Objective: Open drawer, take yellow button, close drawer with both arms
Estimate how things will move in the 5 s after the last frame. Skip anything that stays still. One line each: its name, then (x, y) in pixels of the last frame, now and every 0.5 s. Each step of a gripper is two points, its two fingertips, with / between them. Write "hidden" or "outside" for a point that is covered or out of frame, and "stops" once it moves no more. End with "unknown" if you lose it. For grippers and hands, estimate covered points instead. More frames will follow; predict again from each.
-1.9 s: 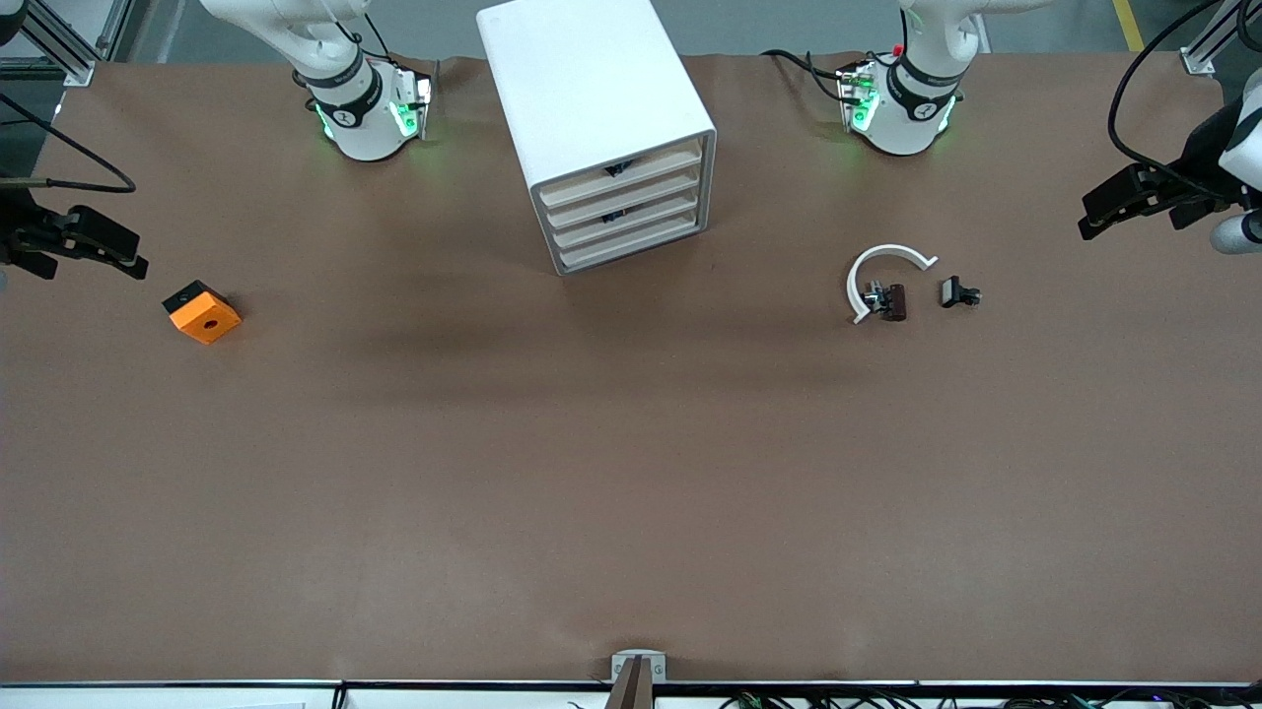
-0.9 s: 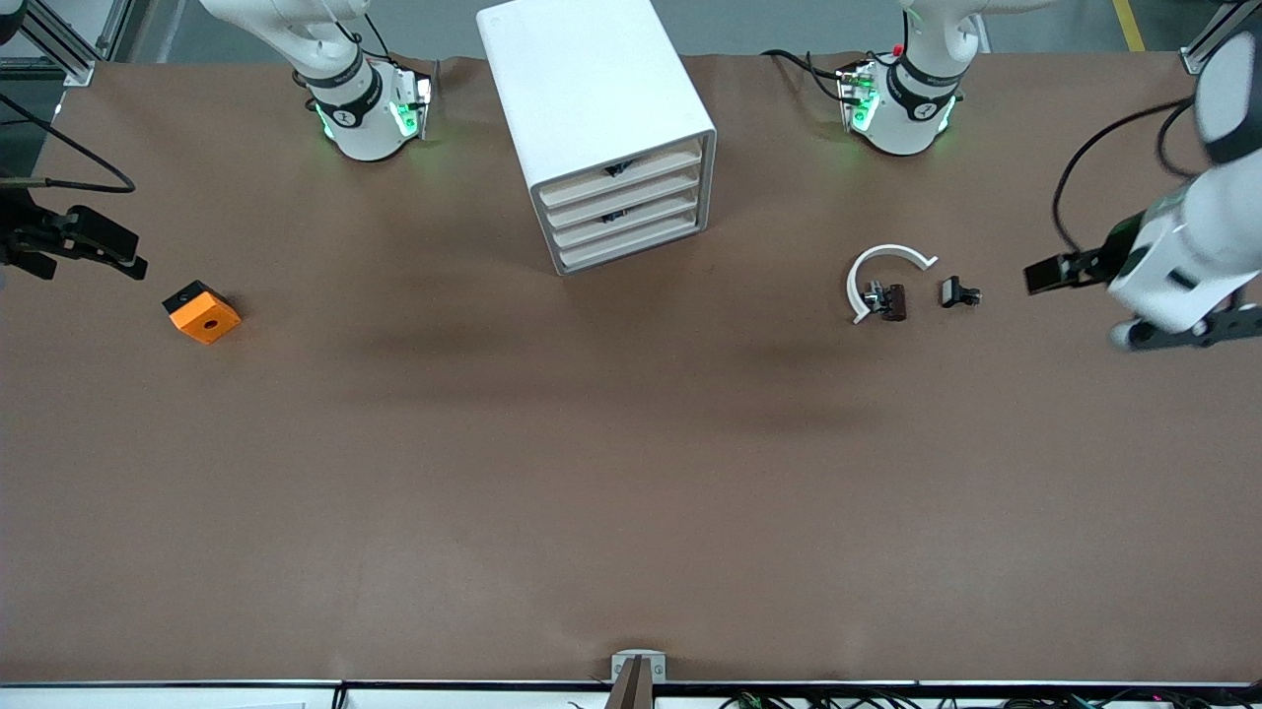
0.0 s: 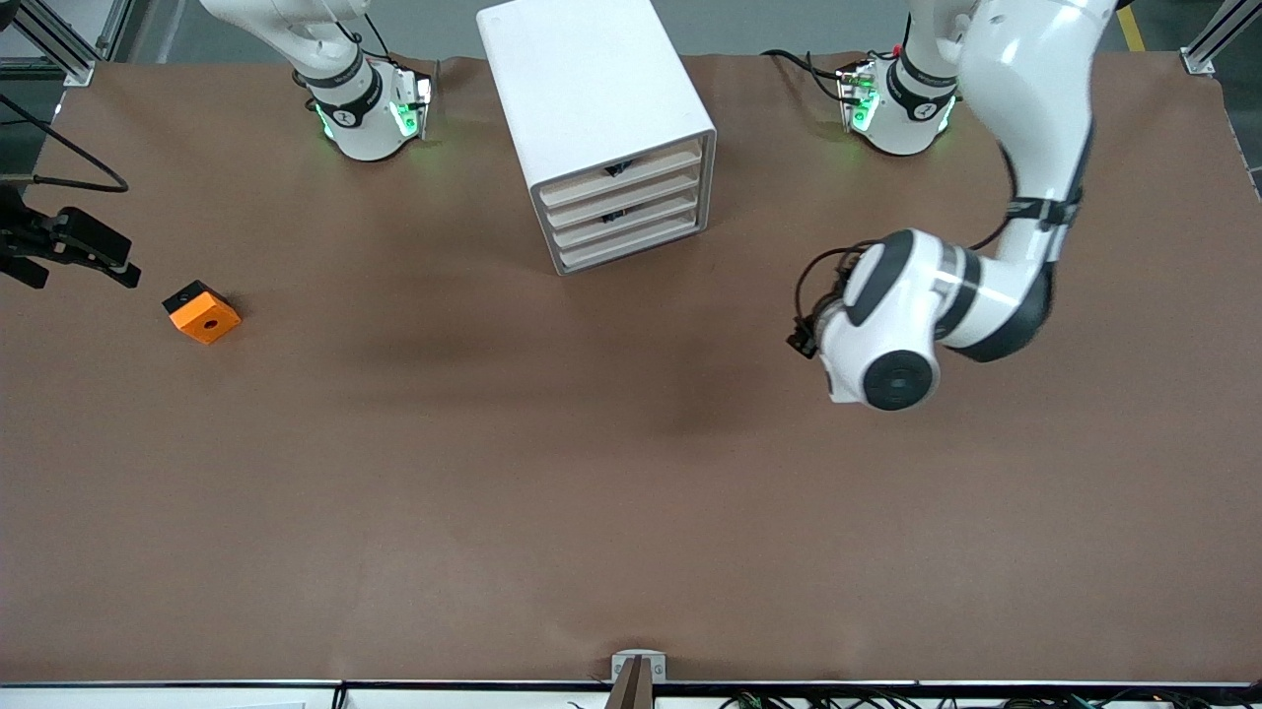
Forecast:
white top drawer: (607, 130) (607, 130) (607, 130) (607, 130) (607, 130) (611, 138) (633, 189) (640, 209) stops
yellow push button with dark body: (619, 167) (619, 167) (619, 167) (619, 167) (619, 167) (623, 169) (652, 208) (663, 226) stops
robot's left gripper: (802, 318)/(840, 273) (735, 262)/(745, 212) (685, 220)/(685, 180) (663, 190)/(659, 160) (650, 163)/(650, 157) (652, 169)/(651, 163) (681, 225)/(680, 219) (692, 247)/(691, 240) (706, 289)/(702, 256) (777, 358)/(774, 302) (833, 392)/(859, 331)
robot's right gripper: (49, 281)/(135, 280) (80, 298)/(162, 299) (157, 313)/(228, 330) (267, 347)/(329, 374) (317, 358)/(378, 386) (407, 323)/(462, 359) (508, 269)/(559, 308) (574, 238)/(623, 274) (598, 226)/(647, 261) (615, 221)/(664, 253) (620, 220)/(669, 252)

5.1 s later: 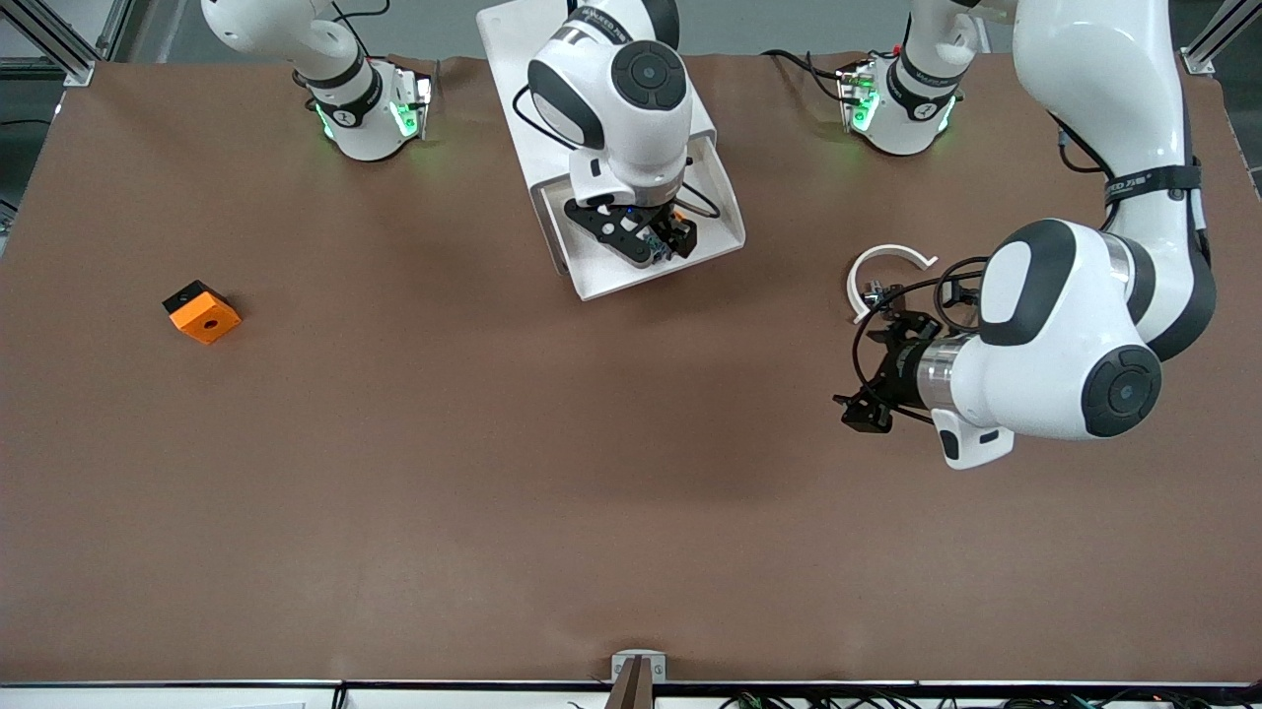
white top drawer: (643, 217) (643, 217) (643, 217) (643, 217) (643, 217) (643, 217) (643, 217) (627, 181) (611, 142) (608, 131) (607, 130)
yellow push button with dark body: (666, 234) (666, 234) (659, 236) (608, 246) (467, 278) (277, 333) (183, 376) (181, 400) (215, 400) (227, 396) (235, 397)
robot's left gripper: (839, 397)/(869, 338) (846, 405)/(894, 363) (847, 399)/(902, 369) (784, 383)/(840, 359) (746, 346)/(804, 328) (701, 310)/(758, 299) (664, 293)/(720, 281) (623, 254)/(679, 243) (604, 224)/(659, 213) (598, 206)/(652, 193) (633, 269)/(686, 248)
robot's right gripper: (620, 222)/(669, 253) (632, 226)/(679, 255) (645, 237)/(666, 250) (622, 251)/(645, 265) (454, 282)/(484, 292) (261, 344)/(295, 344) (169, 392)/(201, 387) (170, 414)/(198, 408) (203, 414)/(230, 409) (211, 404)/(236, 400) (229, 409)/(252, 406)

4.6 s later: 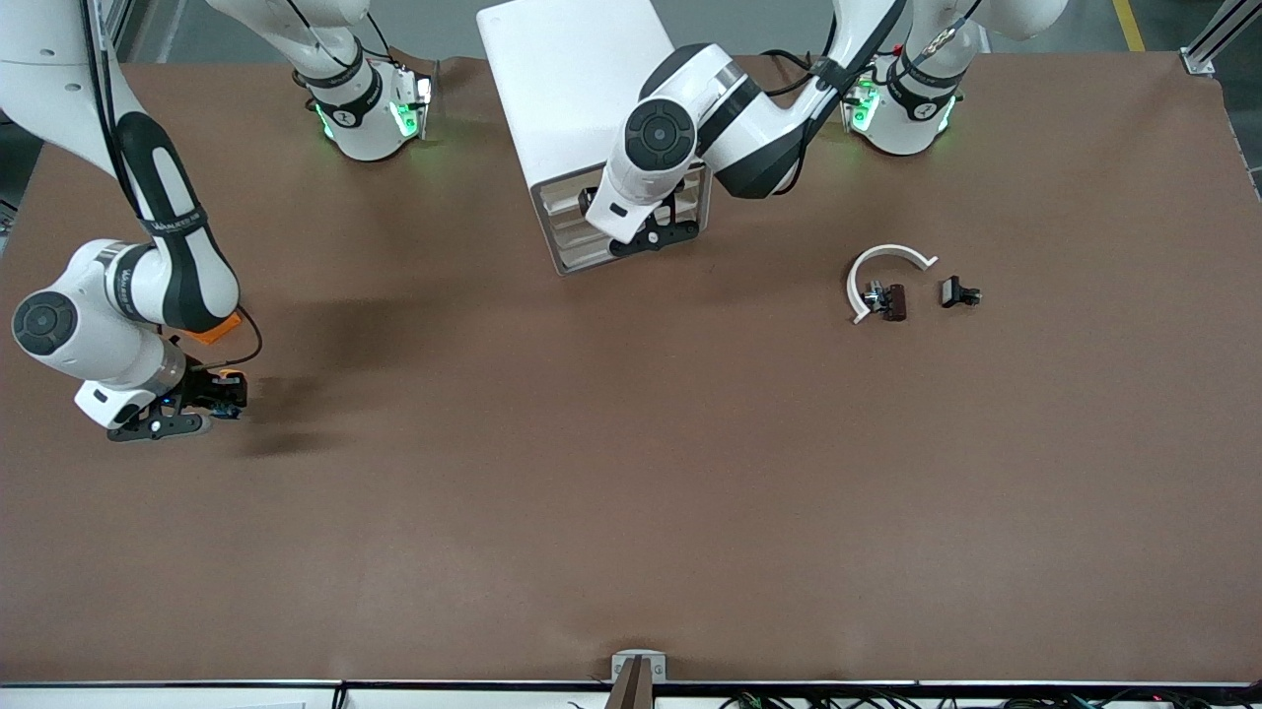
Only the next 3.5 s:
robot's left gripper: (598, 207)/(652, 193) (656, 293)/(709, 270) (834, 399)/(891, 374) (947, 397)/(1010, 372) (1029, 311)/(1108, 295) (1045, 244)/(1129, 233) (1053, 236)/(1136, 225) (1063, 237)/(1147, 224)
robot's right gripper: (214, 404)/(238, 401) (231, 409)/(254, 406) (211, 416)/(254, 410) (169, 402)/(229, 395) (141, 345)/(209, 340) (131, 317)/(204, 317) (78, 279)/(159, 280) (44, 270)/(129, 272)

